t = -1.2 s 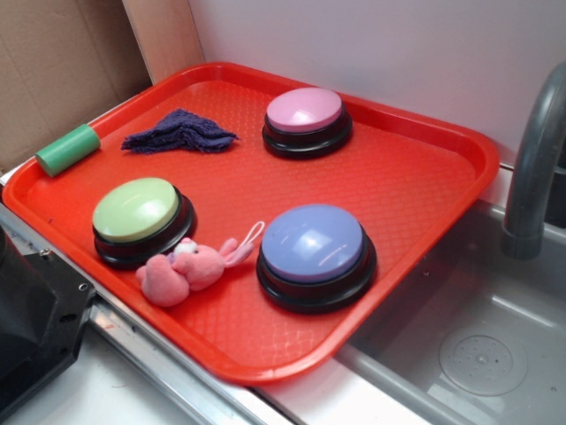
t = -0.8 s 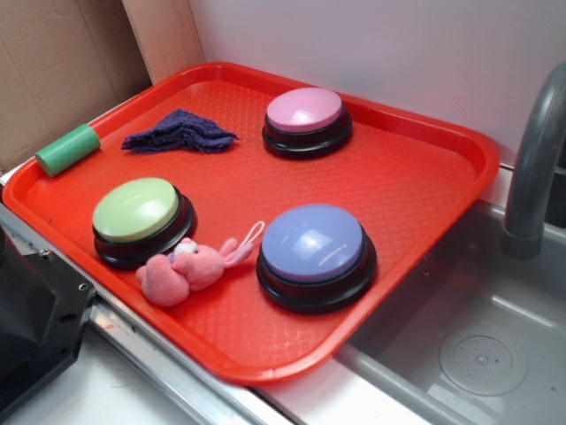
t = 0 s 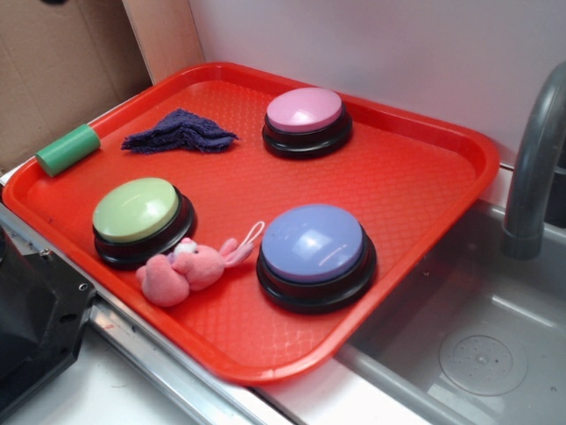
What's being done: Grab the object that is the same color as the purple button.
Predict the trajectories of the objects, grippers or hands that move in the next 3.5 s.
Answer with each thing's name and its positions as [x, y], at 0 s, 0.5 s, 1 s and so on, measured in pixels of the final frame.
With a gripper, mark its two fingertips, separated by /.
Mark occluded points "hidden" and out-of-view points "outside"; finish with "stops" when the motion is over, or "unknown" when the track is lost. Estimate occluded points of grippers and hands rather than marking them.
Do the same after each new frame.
dark purple cloth: [180, 134] [180, 134] [180, 134] [180, 134] [178, 133] [171, 117] [144, 46] [124, 16]
robot's right gripper: outside [130, 30]/[116, 69] [164, 72]/[151, 110] [183, 109]/[170, 144] [182, 119]/[180, 153] [173, 123]/[177, 144] [136, 45]/[153, 61] outside/[146, 7]

